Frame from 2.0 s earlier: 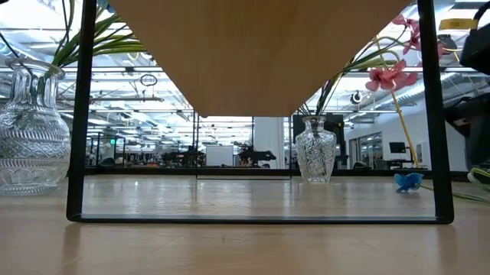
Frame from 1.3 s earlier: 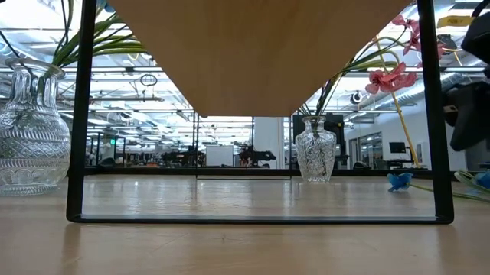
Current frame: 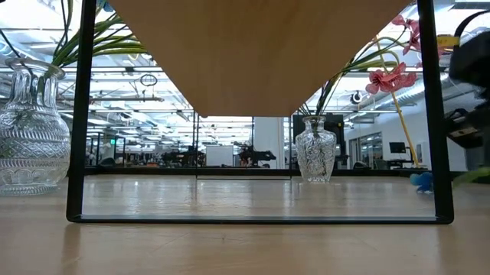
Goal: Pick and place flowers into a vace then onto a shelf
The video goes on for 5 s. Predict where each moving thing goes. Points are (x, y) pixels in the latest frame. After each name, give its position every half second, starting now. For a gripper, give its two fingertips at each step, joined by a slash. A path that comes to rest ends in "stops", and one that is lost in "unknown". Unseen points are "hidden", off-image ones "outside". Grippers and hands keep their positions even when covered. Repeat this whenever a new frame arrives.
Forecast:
blue flower sprig: (461, 179) (452, 91) (444, 2) hidden hidden hidden hidden hidden (64, 7) (59, 8) (54, 10)
robot's right gripper: (467, 177)/(466, 177) outside outside outside outside outside outside outside outside (110, 21)/(110, 21) (106, 40)/(106, 40)

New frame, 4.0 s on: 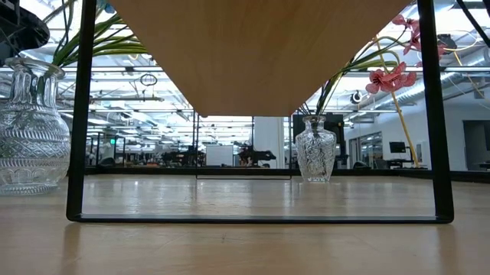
blue flower sprig: (64, 7) (59, 8) (54, 10) (51, 10) (56, 9) (60, 8) (63, 7) (65, 7) stops
robot's right gripper: outside (110, 21)/(110, 21) (106, 40)/(106, 40) (107, 56)/(107, 56) (113, 42)/(113, 42) (99, 8)/(99, 8) outside outside outside stops

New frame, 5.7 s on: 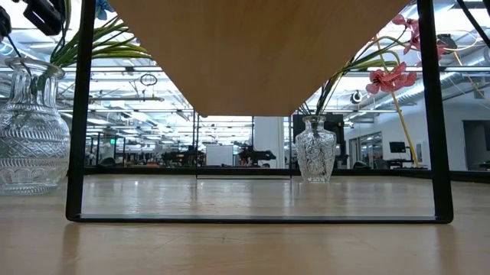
blue flower sprig: (67, 6) (67, 6) (67, 6) (67, 7) (66, 12) (67, 17) (54, 16) (36, 14) (32, 19) (27, 24) (37, 38)
robot's left gripper: outside outside outside outside (61, 26)/(61, 26) (54, 47)/(54, 47) (24, 49)/(20, 46) (31, 45)/outside (39, 49)/outside (31, 40)/outside outside

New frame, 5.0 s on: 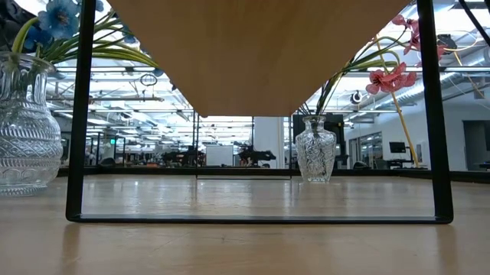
robot's right gripper: outside outside outside outside outside/(343, 8) (454, 10)/(429, 37) outside/(474, 105) (402, 144)/(397, 151) (370, 153)/(371, 156) (347, 145)/(349, 148) (328, 140)/(333, 144)

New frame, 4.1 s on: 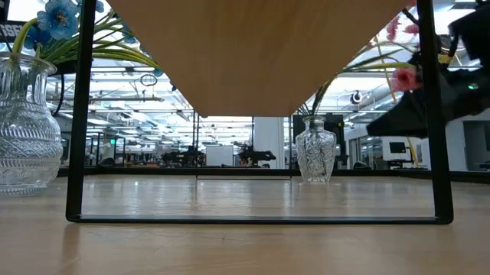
small glass vase with pink flowers: (315, 149) (313, 148) (311, 148) (309, 147) (306, 148) stops
robot's right gripper: (362, 146)/(364, 149) (342, 142)/(345, 145) (324, 134)/(330, 139) (303, 128)/(312, 134) (300, 138)/(310, 142) (299, 132)/(308, 135) (299, 125)/(307, 128) (298, 128)/(305, 132) (291, 124)/(298, 128) stops

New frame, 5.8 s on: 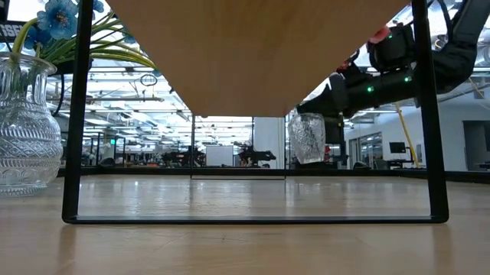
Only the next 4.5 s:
small glass vase with pink flowers: (306, 131) (314, 119) (315, 86) hidden hidden hidden hidden hidden hidden hidden
robot's right gripper: (292, 112)/(296, 114) (300, 100)/(303, 103) (306, 64)/(309, 69) (291, 30)/(293, 38) (272, 34)/(275, 42) (268, 37)/(271, 45) (268, 38)/(271, 46) (261, 50)/(264, 56) (261, 51)/(265, 57) (259, 45)/(265, 55)

